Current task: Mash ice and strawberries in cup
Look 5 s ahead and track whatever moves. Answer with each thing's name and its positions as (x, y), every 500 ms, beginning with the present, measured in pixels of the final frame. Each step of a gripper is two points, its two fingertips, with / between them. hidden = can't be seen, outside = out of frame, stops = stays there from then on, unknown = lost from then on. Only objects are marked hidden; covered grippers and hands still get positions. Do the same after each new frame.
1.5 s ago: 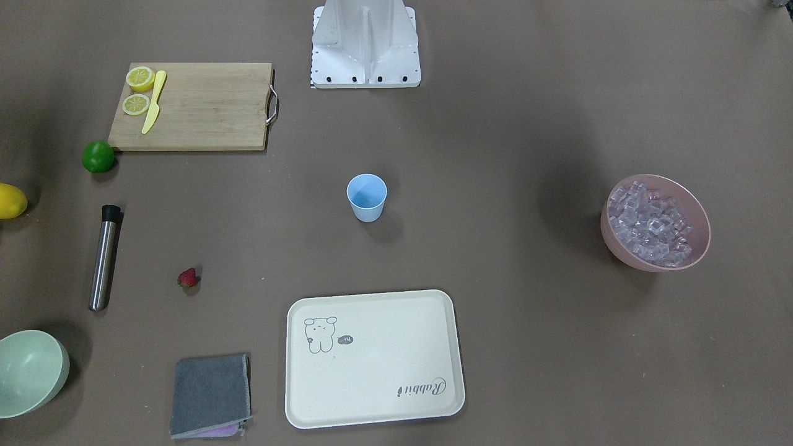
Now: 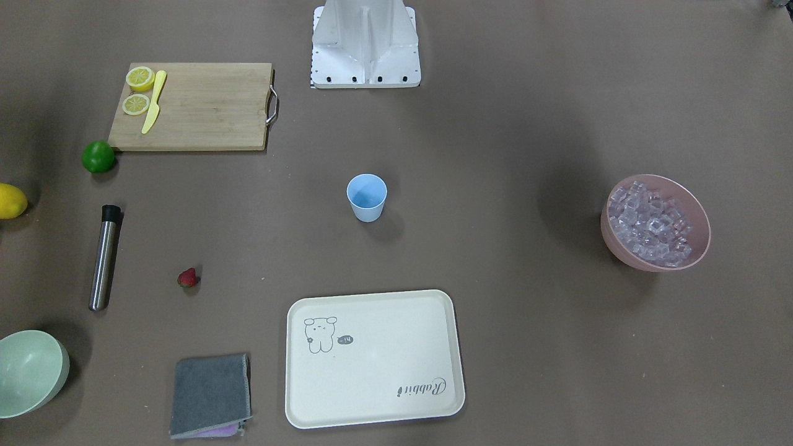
robot's left gripper: outside outside outside outside/(767, 217) (734, 243)/(683, 219) (695, 242)/(651, 215) (691, 236)/(651, 209) (673, 231)/(636, 203) (673, 232)/(638, 205) (660, 230)/(641, 215) (661, 224)/(661, 223)

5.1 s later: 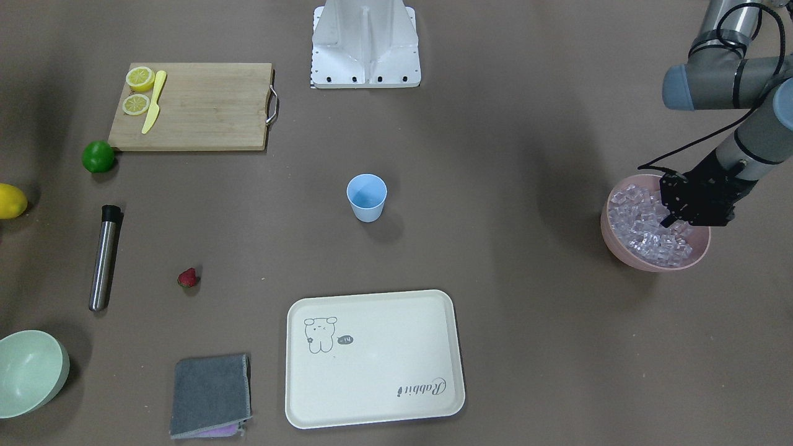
robot's left gripper: (664, 223)/(664, 223) (671, 234)/(652, 221) (675, 249)/(635, 222) (667, 249)/(633, 225) (655, 241)/(643, 232) (659, 230)/(659, 230) (673, 235)/(653, 222) (679, 242)/(639, 215) (670, 242)/(632, 217) (653, 235)/(638, 225) (657, 234)/(647, 227)

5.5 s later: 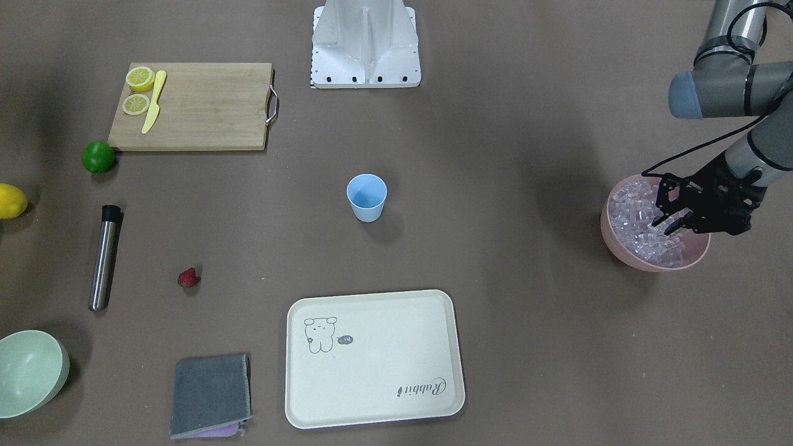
clear ice cube: (659, 229) (602, 224) (545, 218) (484, 206) (420, 186) (398, 184) (383, 184) (373, 185) hidden hidden hidden
robot's left gripper: (665, 231)/(655, 224) (653, 235)/(642, 228) (565, 228)/(556, 221) (475, 206)/(466, 198) (413, 186)/(404, 179) (383, 179)/(373, 173) (379, 189)/(371, 182) (379, 190)/(365, 180) (402, 200)/(366, 171) (451, 221)/(414, 189) (520, 237)/(484, 202)

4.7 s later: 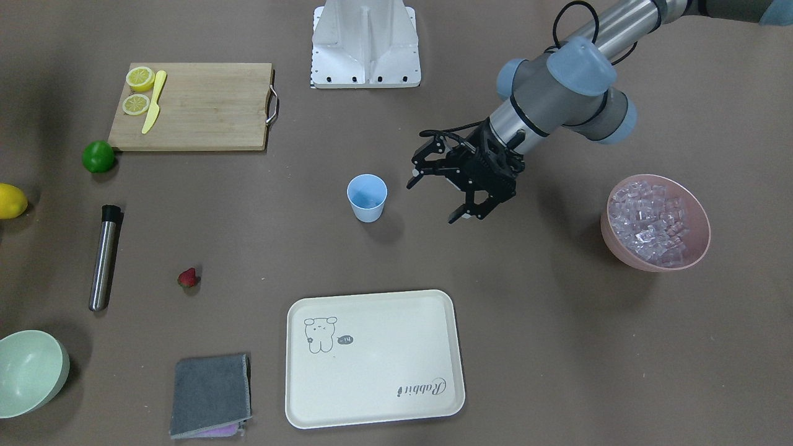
robot's left gripper: (476, 229)/(440, 196) (552, 239)/(516, 203) (626, 233)/(592, 197) (658, 227)/(624, 194) (673, 235)/(638, 204) (673, 235)/(637, 206) (664, 236)/(630, 207) (667, 237)/(633, 209) (663, 238)/(633, 215) (647, 232)/(638, 225) (655, 230)/(646, 223)

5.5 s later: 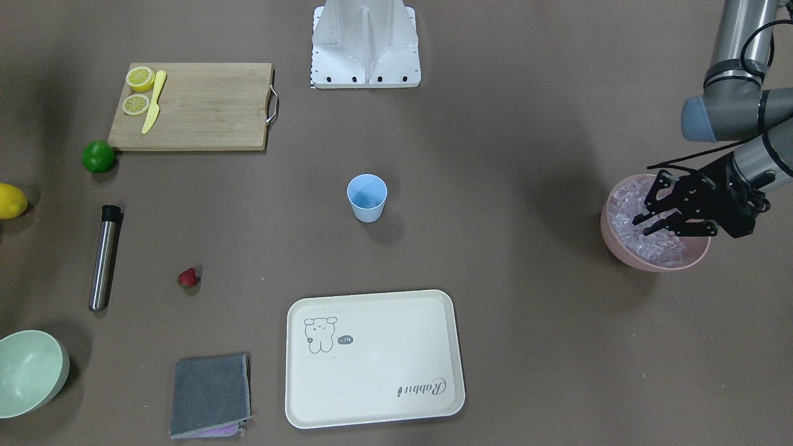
clear ice cube: (643, 224) (586, 218) (522, 208) (446, 190) (398, 182) (373, 181) (367, 186) (365, 194) (365, 201) stops
robot's left gripper: (643, 231)/(634, 223) (586, 231)/(577, 222) (514, 216)/(505, 208) (441, 199)/(432, 192) (391, 184)/(382, 177) (370, 194)/(361, 188) (369, 196)/(360, 189) (387, 203)/(354, 181) (440, 223)/(401, 195) (512, 238)/(473, 208) (610, 244)/(570, 211)

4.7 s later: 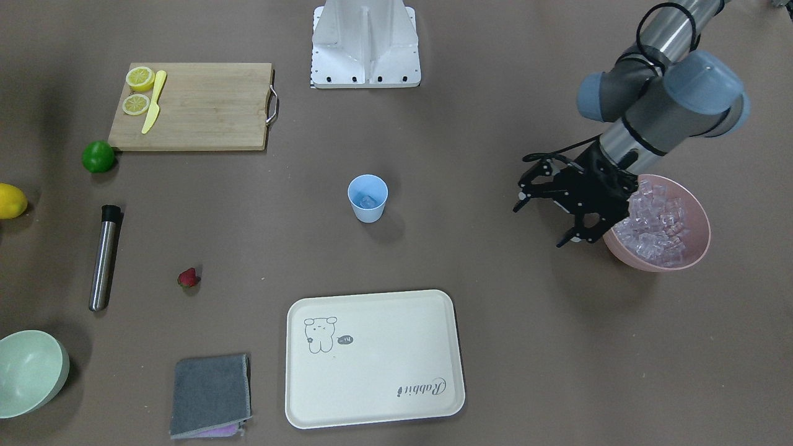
robot's left gripper: (552, 243)/(514, 211) (636, 245)/(597, 212) (669, 252)/(631, 220) (680, 246)/(648, 220) (679, 238)/(652, 214) (672, 232)/(645, 207) (656, 229)/(633, 205) (647, 225)/(631, 208) (650, 219)/(642, 211) (662, 223)/(654, 215) (622, 237)/(614, 229)

